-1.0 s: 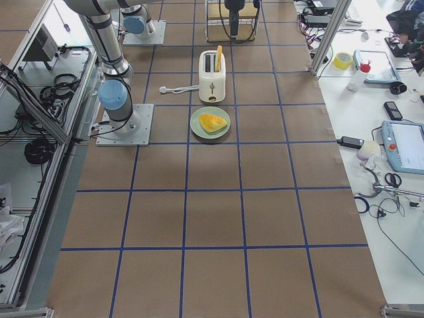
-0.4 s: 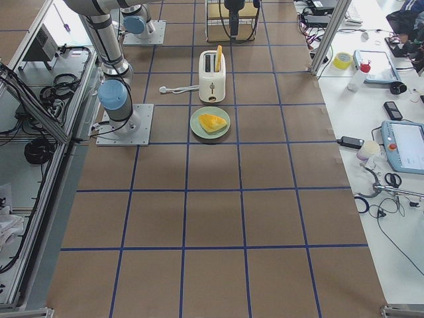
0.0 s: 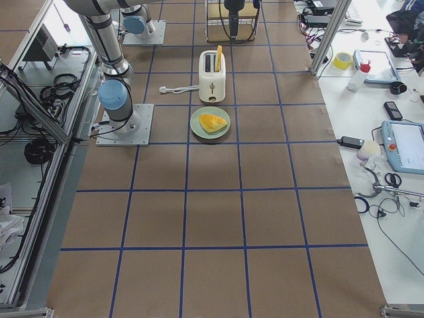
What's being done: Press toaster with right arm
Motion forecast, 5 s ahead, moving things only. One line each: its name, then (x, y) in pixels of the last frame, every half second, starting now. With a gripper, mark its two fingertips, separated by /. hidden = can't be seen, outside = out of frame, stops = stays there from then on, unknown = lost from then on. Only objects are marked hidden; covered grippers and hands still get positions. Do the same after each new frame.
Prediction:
robot gripper: (233, 39)/(235, 39) (225, 52)/(227, 52) (217, 64)/(219, 64) (214, 71)/(216, 71) (211, 77)/(213, 77) (211, 80)/(213, 80) (211, 83)/(213, 83) (211, 86)/(213, 86) (211, 89)/(213, 89) stops

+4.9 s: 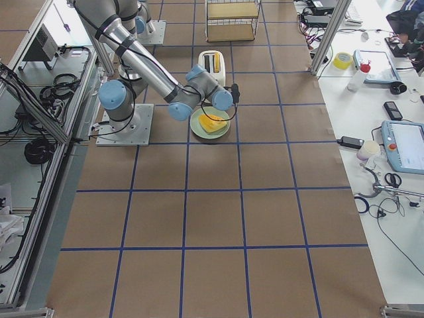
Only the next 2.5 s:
robot gripper: (211, 92)/(213, 92) (214, 84)/(216, 84) (221, 73)/(223, 73) (226, 58)/(228, 58) (230, 48)/(232, 48) (232, 42)/(234, 42)

